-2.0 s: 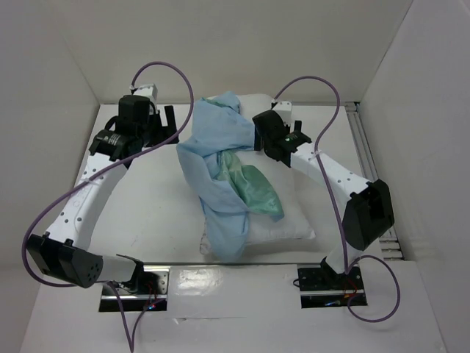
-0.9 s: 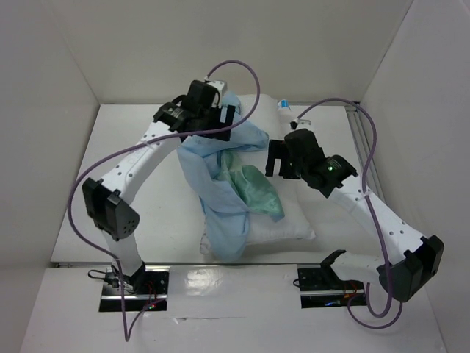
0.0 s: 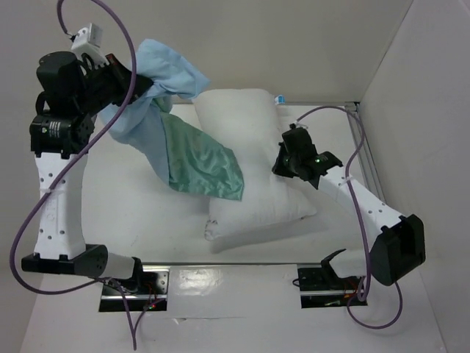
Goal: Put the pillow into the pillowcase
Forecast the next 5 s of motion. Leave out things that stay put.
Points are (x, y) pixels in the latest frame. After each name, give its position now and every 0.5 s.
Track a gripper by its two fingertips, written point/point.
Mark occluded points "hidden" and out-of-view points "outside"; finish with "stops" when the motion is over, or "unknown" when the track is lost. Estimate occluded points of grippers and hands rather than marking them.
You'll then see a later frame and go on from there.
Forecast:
white pillow: (249, 163) (313, 159) stops
light blue pillowcase with green lining: (169, 124) (188, 149) (177, 139) (170, 135) (149, 127) (151, 143) (174, 158) (177, 164) (178, 161) (177, 159) (183, 169)
robot's left gripper: (151, 80)/(151, 80) (167, 101)/(167, 101) (163, 91)/(163, 91) (160, 86)/(160, 86) (113, 65)/(113, 65) (88, 81)/(88, 81) (123, 104)/(143, 91) (131, 139)/(150, 127) (136, 172)/(151, 158) (140, 156)/(140, 156) (126, 128)/(128, 126)
robot's right gripper: (276, 169)/(276, 169) (321, 128)/(345, 138) (220, 185)/(243, 175) (194, 200)/(203, 193) (220, 172)/(220, 172) (248, 171)/(248, 171) (239, 119)/(257, 116) (217, 171)/(238, 167) (186, 207)/(207, 198) (203, 199)/(203, 199) (238, 224)/(241, 222)

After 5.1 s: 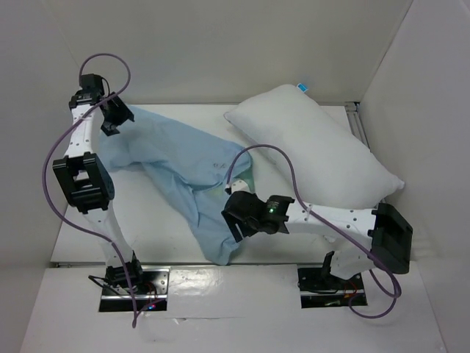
robot's left gripper: (119, 131)/(133, 121) (182, 132)/(183, 132) (199, 184)/(212, 186) (190, 178)/(204, 178) (187, 182)/(200, 183) (184, 181)/(199, 182) (206, 178)/(226, 182) (197, 184)/(213, 187) (202, 184)/(220, 189) (209, 179)/(210, 179) (205, 153)/(205, 153)
robot's right gripper: (235, 233)/(253, 223) (258, 182)/(259, 182) (249, 175)/(267, 175) (237, 178)/(257, 179) (261, 166)/(261, 166) (280, 161)/(287, 163) (262, 155)/(282, 160) (289, 154)/(311, 162) (285, 159)/(307, 167) (288, 160)/(311, 169) (280, 129)/(308, 133)

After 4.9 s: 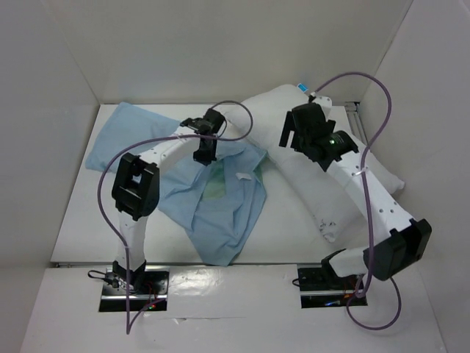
white pillow: (314, 158) (314, 158) (314, 158) (315, 158) (314, 157) (304, 156) (298, 196) (294, 201) (296, 206) (295, 201) (289, 194)
robot's left gripper: (205, 164)/(205, 164) (197, 143)/(197, 143) (184, 136)/(184, 136) (192, 137)/(192, 137) (193, 138)/(193, 138) (194, 136)/(194, 136) (192, 133)/(192, 133) (192, 142)/(192, 142) (192, 142)/(192, 142) (191, 142)/(191, 142) (190, 148)/(190, 148)
robot's right gripper: (287, 140)/(313, 145) (249, 148)/(255, 148) (254, 168)/(254, 168) (250, 117)/(277, 117) (281, 126)/(281, 126) (291, 137)/(291, 137) (279, 191)/(279, 191) (258, 189)/(276, 181) (216, 198)/(236, 182) (229, 182)/(229, 182) (224, 157)/(224, 157)

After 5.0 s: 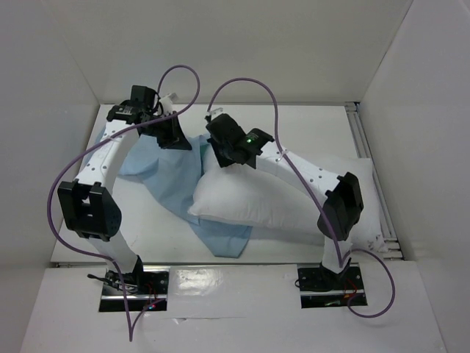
white pillow: (289, 194) (287, 193) (287, 193) (287, 192) (287, 193) (287, 193) (285, 193) (288, 194) (297, 192) stops
light blue pillowcase with green lining: (181, 175) (178, 172) (175, 169) (174, 167) (173, 164) (173, 164) (174, 163) (176, 163) (182, 163) stops
robot's left gripper: (190, 148)/(190, 148) (186, 150)/(193, 148) (180, 171)/(187, 170) (200, 175)/(212, 171) (201, 165)/(201, 165) (188, 175)/(206, 171) (184, 164)/(185, 164) (180, 175)/(186, 172) (193, 177)/(206, 173) (204, 177)/(217, 176) (206, 174)/(206, 174)
robot's right gripper: (224, 158)/(224, 158) (228, 151)/(228, 151) (228, 150)/(228, 150) (230, 151)/(230, 151) (229, 148)/(229, 148) (218, 154)/(236, 151) (209, 174)/(233, 164) (215, 180)/(216, 180) (238, 164)/(238, 164) (234, 172)/(234, 172) (234, 170)/(234, 170)

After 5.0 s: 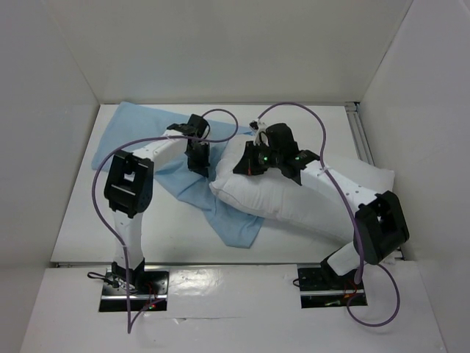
white pillow: (300, 191) (298, 193) (297, 192) (296, 190) (292, 191) (290, 189) (288, 188) (288, 187) (286, 188) (284, 193) (279, 193)
light blue pillowcase with green lining: (183, 163) (186, 164) (185, 163) (184, 162) (182, 162) (179, 164) (173, 166) (170, 166) (171, 165) (172, 163) (178, 164)
robot's left gripper: (207, 175)/(207, 175) (202, 153)/(202, 153) (201, 167)/(201, 167) (196, 160)/(196, 160) (192, 156)/(193, 156) (197, 143)/(201, 142) (203, 133)/(218, 132) (219, 140)/(219, 140) (222, 131)/(222, 131) (225, 125)/(225, 125) (243, 138)/(243, 138)
robot's right gripper: (234, 171)/(234, 171) (231, 156)/(231, 156) (229, 147)/(229, 147) (232, 144)/(232, 144) (215, 158)/(215, 158) (204, 154)/(219, 156) (233, 142)/(255, 145) (250, 150)/(273, 151) (250, 155)/(250, 155) (244, 165)/(244, 165) (239, 155)/(239, 155)

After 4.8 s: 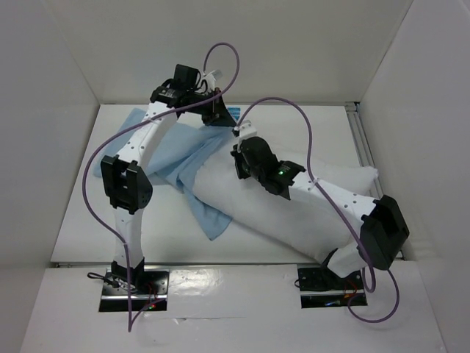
white pillow: (283, 195) (275, 192) (268, 198) (268, 200) (267, 201) (267, 201) (271, 201) (271, 199) (270, 198) stops
light blue pillowcase with green lining: (172, 162) (183, 167) (177, 178) (176, 178) (169, 181) (174, 182) (184, 163) (184, 157) (180, 159) stops
robot's left gripper: (237, 125)/(237, 125) (242, 138)/(242, 138) (221, 143)/(234, 139) (208, 126)/(220, 125) (214, 139)/(222, 139) (225, 132)/(225, 132) (250, 136)/(250, 136) (225, 117)/(241, 114) (157, 132)/(157, 132) (162, 207)/(175, 200) (171, 206)/(173, 204)
robot's right gripper: (236, 164)/(236, 164) (245, 147)/(245, 147) (232, 159)/(232, 159) (228, 164)/(228, 164) (226, 166)/(226, 166) (224, 168)/(224, 168) (220, 160)/(220, 160) (235, 155)/(239, 155) (213, 149)/(239, 137) (193, 208)/(212, 187) (196, 210)/(214, 189)

